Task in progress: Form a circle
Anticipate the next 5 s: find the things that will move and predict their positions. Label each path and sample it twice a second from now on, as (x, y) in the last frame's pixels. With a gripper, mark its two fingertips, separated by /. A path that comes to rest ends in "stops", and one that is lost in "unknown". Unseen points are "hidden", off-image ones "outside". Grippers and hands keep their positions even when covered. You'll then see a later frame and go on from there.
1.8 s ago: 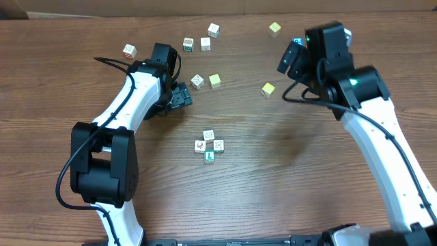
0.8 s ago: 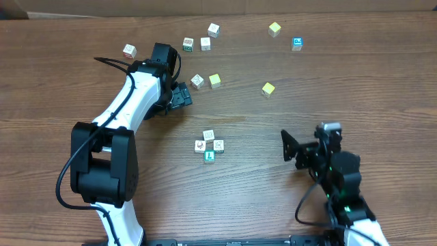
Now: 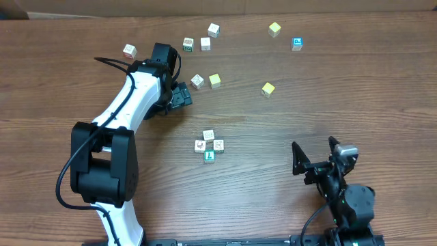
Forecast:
robot's left gripper: (154, 113)/(183, 103) (154, 113)/(183, 103) (154, 113)/(183, 103) (154, 113)/(183, 103) (142, 109)/(172, 99) (110, 102)/(139, 91) (119, 148)/(148, 139) (118, 165)/(146, 153) (113, 170)/(142, 157) (115, 148)/(150, 146) (112, 145)/(149, 145)

